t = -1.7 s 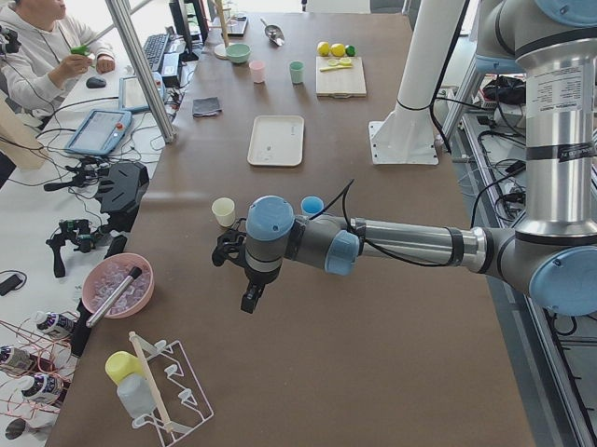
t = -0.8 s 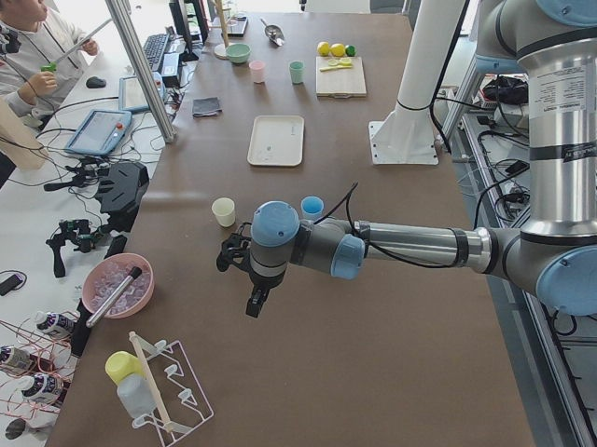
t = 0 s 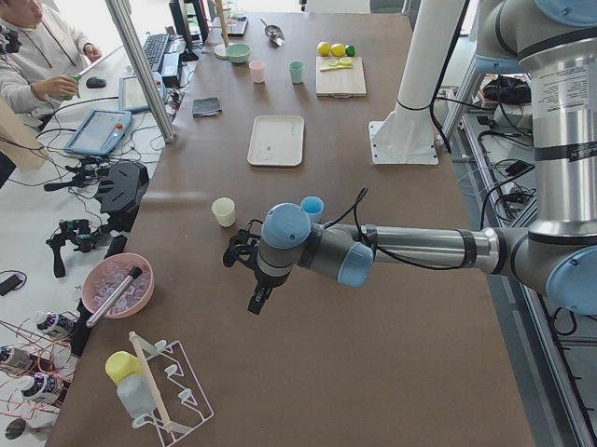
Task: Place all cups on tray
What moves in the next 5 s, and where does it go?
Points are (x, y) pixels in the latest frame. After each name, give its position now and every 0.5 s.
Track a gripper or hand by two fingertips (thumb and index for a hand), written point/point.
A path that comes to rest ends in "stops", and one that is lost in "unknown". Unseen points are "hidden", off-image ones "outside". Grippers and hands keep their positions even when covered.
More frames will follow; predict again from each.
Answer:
blue cup: (312, 210) hidden hidden hidden hidden hidden (308, 199) (299, 177) (290, 155) (287, 149) (287, 149)
green-handled rod: (91, 69) (95, 74) (98, 79) stops
left gripper: (253, 314)/(257, 308) (248, 288)/(253, 282) (244, 262)/(248, 257) (252, 245)/(256, 240) (274, 239)/(277, 233) (295, 232)/(297, 226) (303, 216)/(305, 210) (296, 191)/(297, 185) (288, 165)/(289, 159) (285, 156)/(286, 151) (284, 156)/(285, 150)
right gripper: (301, 11)/(305, 11) (301, 13)/(305, 13) (301, 16)/(306, 16) (300, 20)/(305, 20) (298, 27)/(302, 27) (296, 34)/(300, 34) (295, 42)/(298, 42) (294, 52)/(298, 52) (294, 62)/(298, 62) (290, 67)/(293, 67) (284, 70)/(287, 70)
hand on the left: (73, 78)/(78, 85) (79, 76)/(85, 82) (85, 75)/(91, 80) (89, 74)/(95, 78) stops
hand on the right: (89, 56)/(94, 61) (83, 62)/(89, 66) (77, 69)/(84, 70) (78, 73)/(85, 74) (85, 77)/(92, 78) (91, 80)/(100, 82) stops

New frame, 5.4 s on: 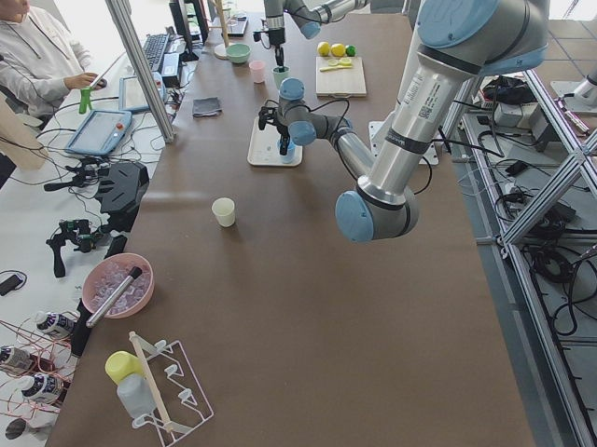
cream cup: (224, 211) (224, 211) (224, 211) (224, 211) (224, 208) (228, 181) (243, 155) (258, 140) (267, 143) stops
green cup: (281, 78) (285, 98) (288, 118) stops
pink cup: (257, 71) (257, 71) (257, 71) (257, 71) (257, 71) (257, 71) (257, 71) (257, 73) (254, 79) (259, 92) (267, 107)
left gripper: (283, 156)/(285, 150) (246, 181)/(249, 178) (209, 206)/(213, 206) (205, 218)/(211, 219) (211, 221)/(219, 222) (218, 188)/(225, 189) (236, 161)/(241, 162) (251, 145)/(255, 145) (255, 146)/(257, 145) (246, 156)/(250, 155) (233, 171)/(238, 171)
right gripper: (279, 72)/(283, 72) (283, 90)/(286, 91) (287, 109)/(290, 110) (279, 91)/(282, 91) (268, 65)/(271, 65) (259, 60)/(263, 60) (256, 62)/(260, 62) (255, 66)/(259, 66) (253, 72)/(257, 72) (257, 78)/(261, 78) (263, 85)/(267, 85)

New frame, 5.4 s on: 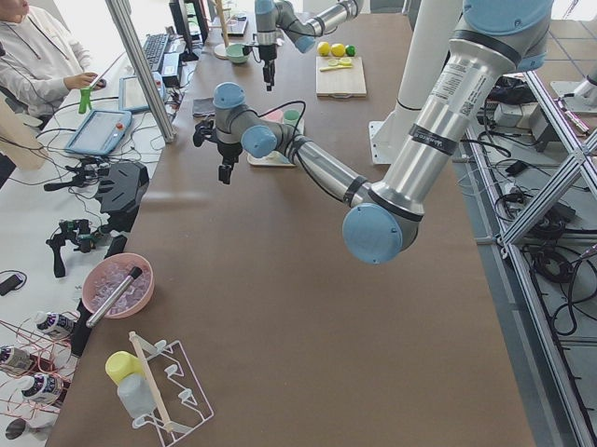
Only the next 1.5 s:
left gripper: (222, 183)/(228, 183) (231, 214)/(237, 215) (240, 245)/(247, 246) (250, 277)/(257, 278)
right gripper: (268, 90)/(271, 90) (277, 68)/(280, 68) (285, 46)/(289, 46) (294, 24)/(298, 24)

